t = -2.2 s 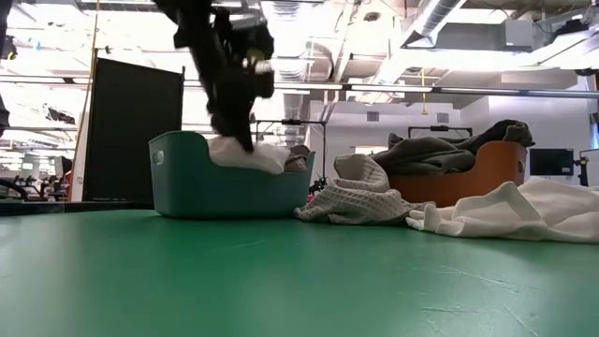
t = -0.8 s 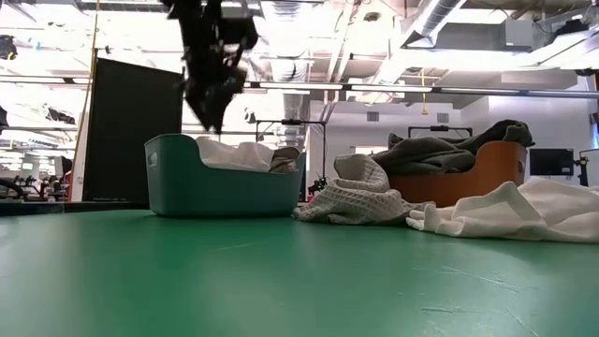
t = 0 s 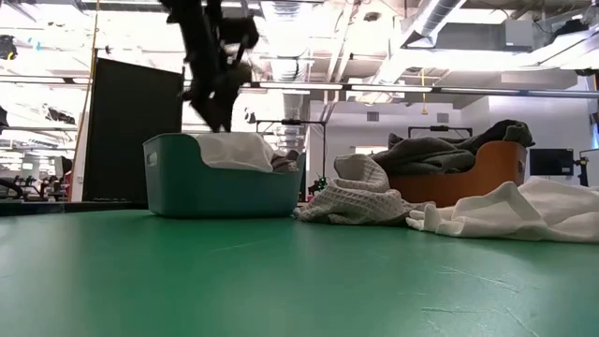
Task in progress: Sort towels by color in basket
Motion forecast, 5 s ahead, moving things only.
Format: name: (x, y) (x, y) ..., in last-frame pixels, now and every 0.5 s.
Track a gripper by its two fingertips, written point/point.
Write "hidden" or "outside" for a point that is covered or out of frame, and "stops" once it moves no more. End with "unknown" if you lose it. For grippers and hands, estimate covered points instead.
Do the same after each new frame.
white towel: (227, 157) (229, 157) (230, 157) (231, 157) (234, 157) (242, 154) stops
robot's left gripper: (216, 140)/(225, 138) (209, 144)/(219, 146) (199, 177)/(210, 178) (222, 140)/(233, 140) (212, 176)/(223, 176) (238, 176)/(249, 169) (238, 149)/(248, 146) (255, 138)/(268, 129) (248, 178)/(262, 168) (267, 152)/(280, 141) (271, 108)/(281, 101)

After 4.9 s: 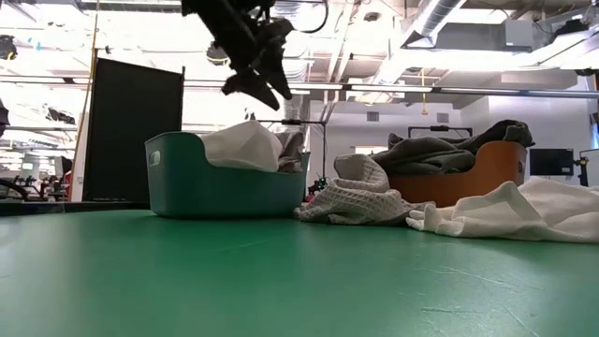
white towel: (239, 152) (239, 152) (234, 158) (230, 164) (228, 158) stops
light gray waffle towel: (359, 196) (359, 196) (359, 196) (359, 196) (359, 196) (359, 196) (359, 196) (359, 196) (359, 191) (358, 184) (341, 135)
robot's left gripper: (279, 109)/(290, 100) (260, 117)/(266, 112) (243, 158)/(253, 160) (236, 196)/(248, 198) (232, 147)/(244, 143) (251, 88)/(260, 80) (232, 79)/(240, 70) (215, 59)/(221, 50) (204, 57)/(210, 47) (190, 56)/(196, 48) (241, 44)/(249, 34)
robot's right gripper: outside outside outside outside outside (352, 19)/(354, 32) (327, 119)/(329, 124) (331, 138)/(333, 142) (349, 200)/(341, 200) (356, 225)/(355, 225) (341, 81)/(341, 81)

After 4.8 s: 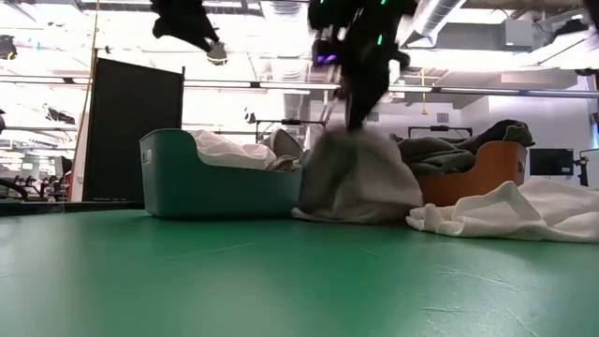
white towel: (228, 158) (228, 158) (228, 158) (228, 158) (228, 159) (228, 160) (227, 165) (215, 167) (216, 169) (229, 169) (234, 168)
light gray waffle towel: (358, 181) (343, 102) (345, 69) (313, 49) (273, 65) (247, 92) (238, 128) (223, 137) (224, 144) (241, 153) (248, 152)
robot's left gripper: (209, 52)/(216, 44) (289, 32)/(296, 17) (337, 19)/outside (337, 6)/outside (290, 33)/(290, 33) (280, 70)/(280, 70) (245, 146)/(245, 146) (218, 172)/(218, 172) (232, 174)/(232, 174) (238, 203)/(239, 203) (240, 200)/(248, 199)
robot's right gripper: (349, 151)/(349, 151) (344, 21)/(344, 21) outside outside outside outside outside outside outside outside outside

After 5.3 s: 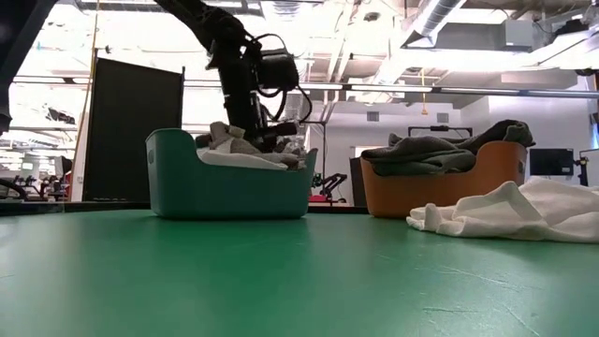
white towel: (520, 213) (520, 213) (520, 213) (520, 213) (520, 213) (520, 214) (520, 214) (508, 208) (426, 154) (374, 85) (402, 52)
robot's left gripper: (248, 181)/(266, 179) (244, 149)/(264, 148) (253, 111)/(270, 110) (227, 161)/(243, 165) (226, 148)/(241, 151) (257, 89)/(272, 86) (255, 76)/(269, 76) (249, 40)/(264, 35) (326, 3)/outside outside outside
robot's right gripper: outside outside outside outside outside (436, 55)/(420, 73) (559, 178)/(520, 185) (557, 219)/(547, 219) (409, 85)/(409, 85) outside outside

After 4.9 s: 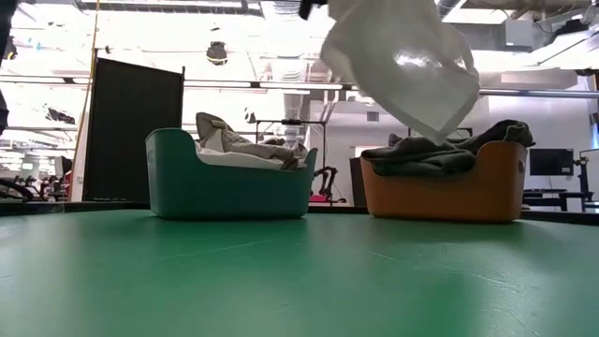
light gray waffle towel: (242, 144) (242, 144) (242, 144) (242, 144) (242, 144) (242, 144) (243, 146) (245, 152) (246, 157) (245, 154) (244, 151)
white towel: (402, 54) (401, 45) (311, 67) (262, 122) (240, 80) (227, 39) (229, 86) (243, 132) (244, 140) (241, 134) (242, 127)
robot's left gripper: outside outside (304, 14)/(304, 14) (247, 84)/(247, 84) (221, 45)/(221, 45) outside (243, 60)/(243, 60) (257, 131)/(257, 131) (251, 189)/(251, 189) (247, 186)/(260, 184) (235, 136)/(256, 128)
robot's right gripper: outside outside outside outside/(374, 1) (381, 4)/(385, 18) (379, 1)/(383, 16) outside/(380, 7) outside outside outside outside

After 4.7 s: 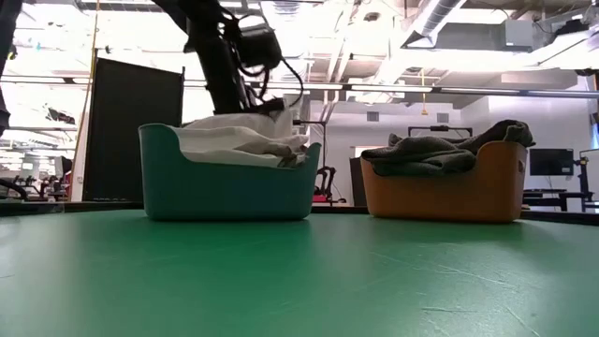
white towel: (240, 129) (244, 126) (244, 126) (240, 131) (236, 136) (236, 141) (237, 146) (237, 139) (239, 135) (238, 137) (235, 140)
robot's left gripper: (241, 168)/(261, 164) (228, 119)/(248, 108) (265, 75)/(279, 58) (272, 138)/(291, 125) (250, 180)/(271, 174) (253, 120)/(271, 111) (244, 157)/(265, 146) (252, 143)/(271, 134) (240, 101)/(252, 96) (257, 109)/(272, 108) (246, 168)/(264, 170)

